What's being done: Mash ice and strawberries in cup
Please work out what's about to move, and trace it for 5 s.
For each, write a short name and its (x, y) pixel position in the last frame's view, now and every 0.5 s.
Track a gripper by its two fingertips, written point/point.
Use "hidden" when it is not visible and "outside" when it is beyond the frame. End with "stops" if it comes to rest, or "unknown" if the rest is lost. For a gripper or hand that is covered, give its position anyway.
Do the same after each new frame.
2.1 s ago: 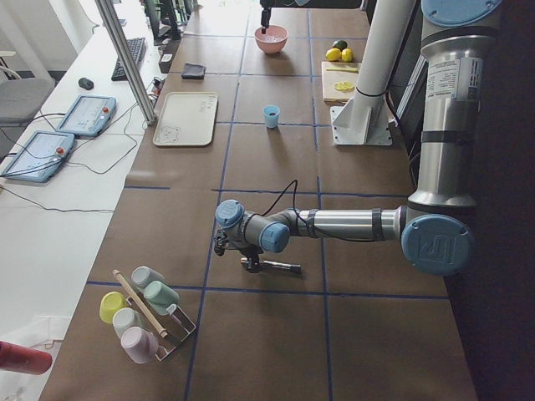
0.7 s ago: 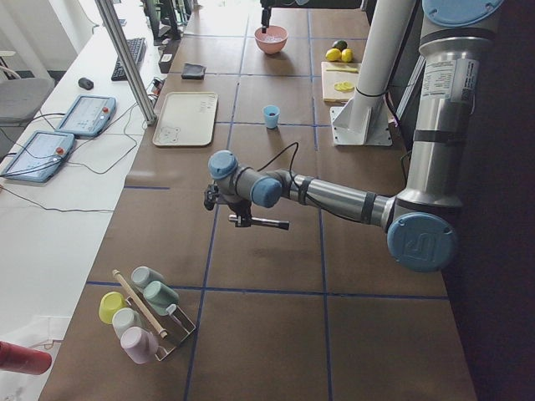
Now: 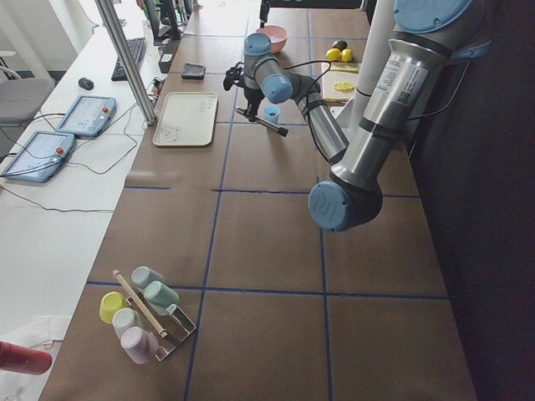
metal muddler with black tip: (262, 122) (263, 107) (265, 93) (266, 82) (267, 87) (269, 93) (269, 96) (269, 93) (267, 79) (258, 98) (246, 139)
robot's left gripper: (251, 122)/(253, 117) (254, 84)/(258, 80) (251, 75)/(255, 71) (262, 76)/(265, 73) (263, 81)/(266, 78) (264, 86)/(267, 83) (264, 91)/(267, 88) (264, 90)/(267, 87) (263, 72)/(267, 69) (251, 75)/(255, 73) (229, 118)/(233, 115)
robot's right gripper: (263, 30)/(266, 25) (264, 24)/(265, 18) (264, 24)/(265, 18) (263, 23)/(265, 18) (263, 23)/(265, 18) (264, 23)/(265, 18) (264, 24)/(265, 18) (264, 24)/(265, 18) (264, 24)/(265, 18) (264, 20)/(265, 14) (266, 15)/(266, 8)

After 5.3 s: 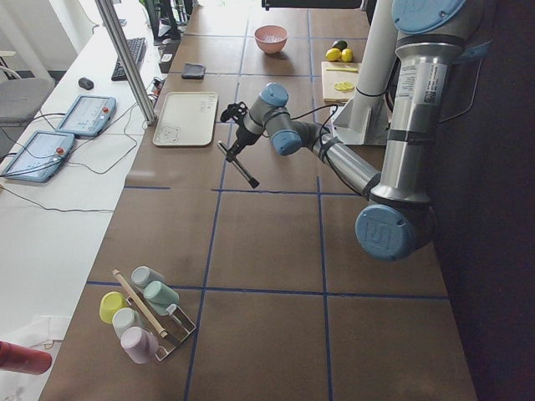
metal muddler with black tip: (238, 165) (255, 197) (268, 228) (272, 251) (268, 255) stops
robot's left gripper: (228, 160)/(232, 156) (243, 202)/(245, 196) (259, 234)/(259, 227) (263, 257)/(263, 251) (259, 260)/(259, 253) (260, 260)/(260, 253) (261, 259)/(262, 252) (260, 261)/(261, 249) (260, 249)/(263, 228) (262, 228)/(265, 203) (264, 254)/(269, 225)
robot's right gripper: (268, 13)/(268, 6) (270, 12)/(270, 6) (271, 12)/(270, 6) (271, 12)/(270, 6) (270, 12)/(270, 6) (270, 12)/(270, 6) (270, 12)/(270, 6) (270, 12)/(270, 6) (271, 12)/(270, 6) (274, 9)/(274, 2) (279, 2)/outside

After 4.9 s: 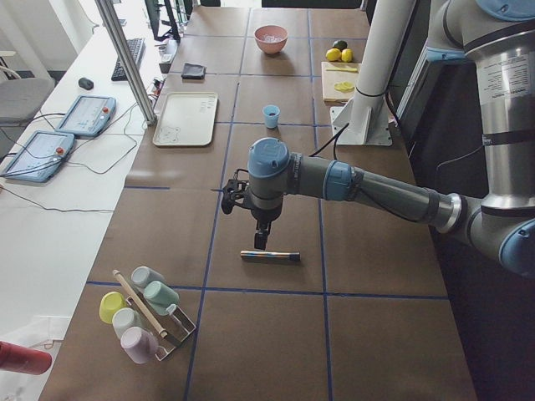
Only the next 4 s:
robot's left gripper: (263, 247)/(268, 219) (265, 281)/(269, 250) (259, 285)/(261, 255) (259, 284)/(259, 253) (257, 280)/(259, 250) (253, 278)/(257, 248) (256, 281)/(260, 251) (262, 284)/(265, 254) (265, 290)/(267, 260)

